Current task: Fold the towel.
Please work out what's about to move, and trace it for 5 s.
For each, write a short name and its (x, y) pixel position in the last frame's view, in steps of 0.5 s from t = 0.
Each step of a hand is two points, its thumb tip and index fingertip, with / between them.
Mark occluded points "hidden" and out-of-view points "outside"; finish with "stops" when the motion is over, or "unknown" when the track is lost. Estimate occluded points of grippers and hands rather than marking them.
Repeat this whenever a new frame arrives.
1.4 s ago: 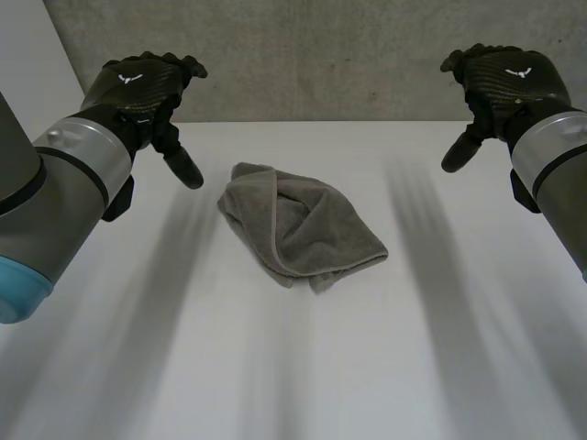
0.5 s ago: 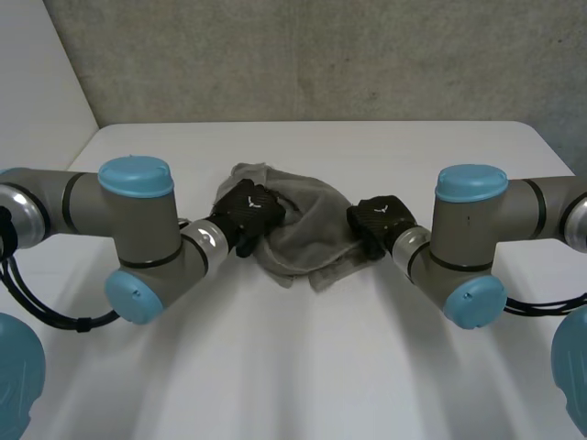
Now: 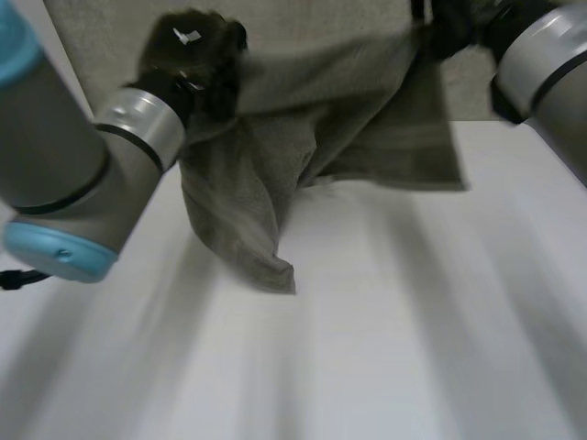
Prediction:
gray towel: (304, 142) (302, 177) (300, 213) (297, 246) (290, 268) (290, 268) (290, 261) (290, 255) (298, 242) (310, 236) (302, 215)
left robot hand: (220, 115)/(240, 69) (203, 189)/(225, 141) (186, 264)/(209, 213) (172, 315)/(195, 264) (172, 273)/(191, 229) (176, 330)/(221, 261) (175, 335)/(217, 276) (175, 339)/(213, 290) (171, 296)/(201, 256) (170, 202)/(191, 170) (151, 203)/(167, 170)
right robot hand: (436, 53)/(418, 23) (418, 135)/(391, 102) (400, 216)/(364, 181) (391, 282)/(351, 244) (418, 288)/(394, 238) (405, 318)/(380, 269) (397, 314)/(372, 270) (389, 309)/(364, 271) (406, 265)/(379, 228) (464, 206)/(430, 178) (431, 231)/(388, 201)

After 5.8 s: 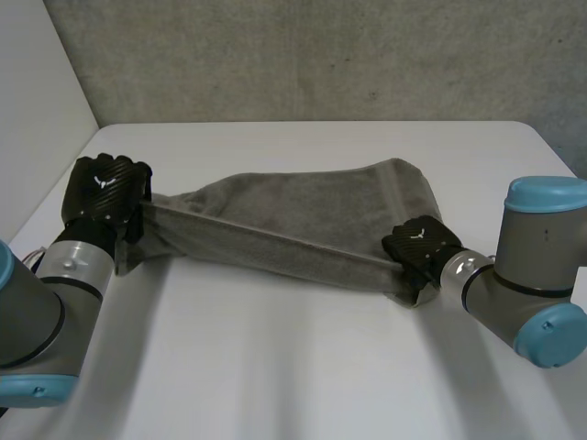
gray towel: (293, 228) (278, 208) (279, 206) (286, 189) (301, 112) (305, 77) (304, 174) (310, 231) (309, 246) (304, 247) (300, 248)
left robot hand: (134, 238)/(147, 200) (116, 216)/(131, 177) (106, 214)/(120, 172) (76, 189)/(94, 139) outside outside (132, 197)/(150, 165) (126, 251)/(149, 215) (154, 224)/(172, 196) (153, 211)/(175, 138) (159, 244)/(174, 154)
right robot hand: (413, 286)/(389, 253) (449, 232)/(427, 195) (480, 229)/(453, 189) (533, 181)/(503, 134) outside outside (489, 199)/(463, 161) (505, 245)/(475, 203) (476, 219)/(454, 188) (470, 226)/(449, 164) (479, 273)/(456, 232)

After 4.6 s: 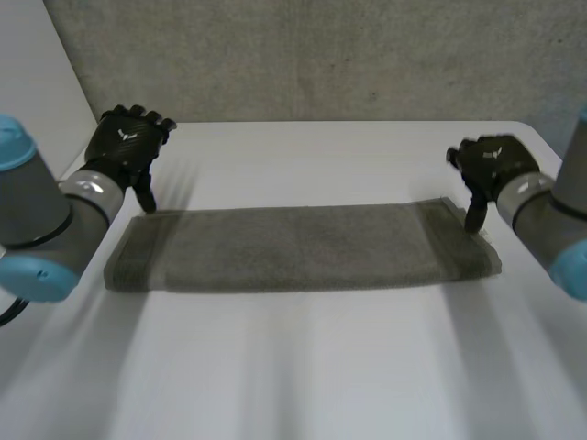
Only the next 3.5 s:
gray towel: (303, 248) (300, 248) (313, 260) (326, 271) (326, 273) (324, 273) (324, 276) (329, 282)
left robot hand: (150, 210)/(174, 126) (161, 252)/(174, 161) (162, 255)/(175, 163) (162, 257)/(176, 164) (168, 262)/(183, 168) (176, 267)/(193, 172) (185, 254)/(201, 155) (197, 215)/(210, 106)
right robot hand: (471, 230)/(450, 159) (481, 283)/(458, 250) (395, 287)/(367, 252) (309, 291)/(276, 254) (335, 302)/(303, 261) (389, 316)/(359, 269) (396, 329)/(363, 281) (333, 343)/(289, 298)

